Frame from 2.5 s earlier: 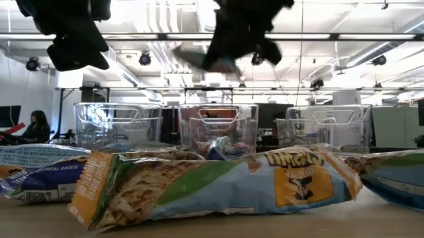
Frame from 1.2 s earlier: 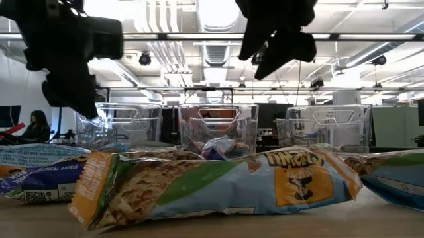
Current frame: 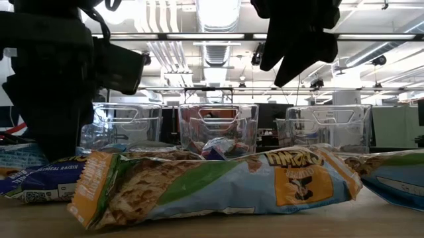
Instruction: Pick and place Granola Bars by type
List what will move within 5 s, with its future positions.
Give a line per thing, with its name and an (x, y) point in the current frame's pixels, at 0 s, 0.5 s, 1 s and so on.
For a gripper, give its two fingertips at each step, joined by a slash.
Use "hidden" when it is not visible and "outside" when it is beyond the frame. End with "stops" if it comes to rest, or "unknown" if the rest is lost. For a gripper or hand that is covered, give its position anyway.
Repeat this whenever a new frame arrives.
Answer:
light blue and orange granola bar: (45, 160) (103, 88) (149, 28) (182, 15) (190, 21) (195, 26) (197, 28) (232, 44) (275, 64) (318, 83) (319, 121)
light blue and red granola bar: (142, 152) (161, 154) (166, 154) stops
robot's left gripper: (70, 171)/(68, 169) (128, 64)/(130, 63) (140, 43)/(142, 42) (187, 13)/(187, 12) (195, 23)/(195, 21) (197, 29)/(197, 28) (199, 31)/(199, 30) (202, 29)/(202, 24) (169, 64)/(168, 60) (154, 71)/(154, 66) (150, 69)/(151, 62)
robot's right gripper: (265, 72)/(277, 85) (256, 41)/(271, 54) (255, 30)/(271, 43) outside/(285, 17) outside/(239, 9) (206, 0)/(220, 23) (202, 8)/(215, 29) (207, 16)/(211, 21) (244, 38)/(246, 41) (320, 64)/(323, 63) (321, 96)/(328, 97)

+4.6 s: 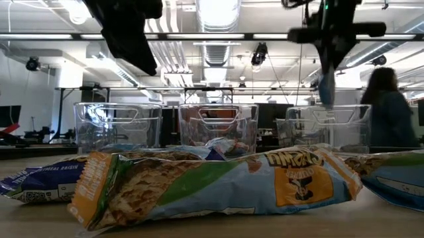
light blue and orange granola bar: (327, 87) (318, 130) (317, 148) stops
light blue and red granola bar: (166, 154) (166, 154) (166, 154) (165, 154) (164, 153) (163, 152) (176, 115) (198, 54) (210, 88) (216, 129) (217, 137)
robot's left gripper: (153, 71)/(154, 65) (148, 67)/(149, 60) (138, 73)/(138, 65) (148, 79)/(150, 64) (170, 117)/(177, 106) (187, 158)/(198, 151) (188, 165)/(194, 163) (214, 58)/(215, 57) (216, 91)/(218, 90) (210, 72)/(217, 64) (165, 27)/(165, 13)
robot's right gripper: (325, 72)/(328, 72) (321, 98)/(331, 99) (294, 66)/(310, 75) (314, 74)/(335, 87) (306, 90)/(332, 103) (309, 86)/(333, 99) (309, 86)/(333, 99) (293, 68)/(316, 83) (285, 59)/(308, 73) (288, 60)/(310, 74) (376, 78)/(386, 106)

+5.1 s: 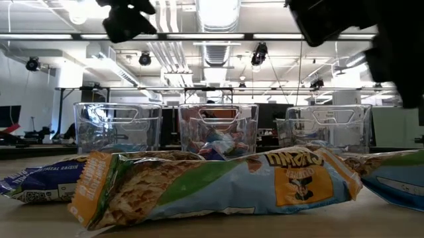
light blue and orange granola bar: (390, 177) (383, 175) (357, 94) (336, 72) (325, 116) (316, 151) stops
purple oatmeal raisin granola bar: (109, 175) (109, 175) (109, 175) (109, 175) (109, 175) (109, 175) (109, 175) (109, 175) (121, 173) (132, 168) (133, 167)
robot's left gripper: (155, 29)/(154, 15) (137, 47)/(137, 33) (139, 42)/(139, 27) (142, 40)/(142, 25) (137, 48)/(139, 32) (137, 40)/(130, 23) (122, 93)/(106, 79) (75, 114)/(36, 99) (99, 149)/(67, 145) (127, 143)/(116, 150) (111, 158)/(103, 165)
robot's right gripper: (402, 68)/(410, 106) outside (357, 100)/(359, 101) (333, 69)/(336, 70) (304, 93)/(318, 98) (294, 38)/(307, 56) (323, 43)/(333, 60) (367, 63)/(371, 76) (369, 69)/(372, 80) (368, 76)/(371, 85) (367, 82)/(370, 89)

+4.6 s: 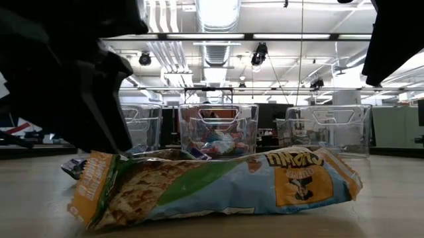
purple oatmeal raisin granola bar: (134, 167) (133, 167) (135, 165) (145, 72) (136, 105) (132, 139) (131, 149) stops
robot's left gripper: (127, 137)/(117, 144) (105, 164)/(97, 172) (113, 168)/(110, 172) (148, 48)/(151, 45) (126, 108)/(130, 107) (132, 100)/(141, 95) (137, 38)/(135, 25) (128, 42)/(127, 27) (130, 44)/(130, 30) (130, 43)/(131, 28) (162, 10)/outside
robot's right gripper: (367, 77)/(370, 85) (368, 85)/(371, 91) (364, 86)/(368, 91) (323, 54)/(333, 62) (301, 48)/(314, 56) (316, 58)/(325, 67) outside/(386, 82) outside outside (344, 94)/(344, 96) (228, 24)/(230, 28)

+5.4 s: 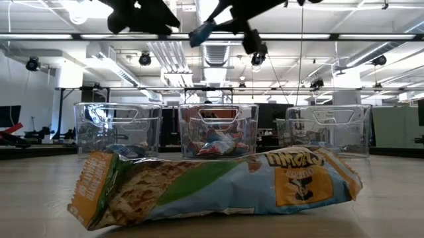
blue granola bar: (201, 33) (190, 37) (179, 41) (171, 44) (162, 56) (138, 91) (124, 133) (123, 148) stops
robot's left gripper: (169, 30)/(175, 23) (173, 41)/(181, 37) (167, 46)/(176, 43) (169, 47)/(175, 45) (168, 52)/(169, 51) (131, 102)/(133, 102) (131, 114)/(138, 112) (148, 68)/(153, 60) (145, 41)/(148, 28) (138, 31)/(139, 15) (136, 32)/(136, 15)
robot's right gripper: (207, 25)/(209, 29) (182, 26)/(184, 30) (181, 24)/(183, 28) (180, 33)/(183, 37) (185, 28)/(194, 41) (216, 39)/(235, 56) (215, 35)/(235, 54) (234, 26)/(245, 49) (334, 31)/(301, 61) (401, 82)/(309, 116) (306, 189)/(251, 174)

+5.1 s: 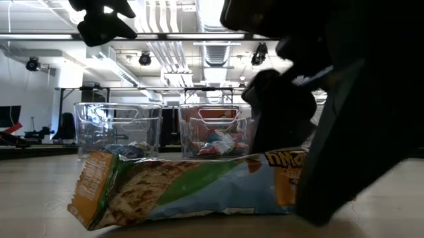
light blue and orange granola bar: (215, 187) (215, 184) (235, 69) (296, 83) (324, 123) (327, 147) stops
robot's left gripper: (135, 32)/(135, 16) (132, 37)/(131, 21) (133, 37)/(133, 22) (138, 39)/(140, 27) (140, 39)/(143, 27) (145, 34)/(149, 22) (155, 17)/outside (165, 4)/outside (155, 21)/(151, 3) (149, 32)/(144, 16) (128, 81)/(127, 64)
robot's right gripper: (302, 211)/(249, 187) (286, 208)/(272, 200) (252, 90)/(253, 91) (321, 66)/(326, 66) (326, 117)/(335, 117) (282, 51)/(295, 56) outside outside outside/(323, 8) (350, 1)/(341, 26) (343, 27)/(336, 50)

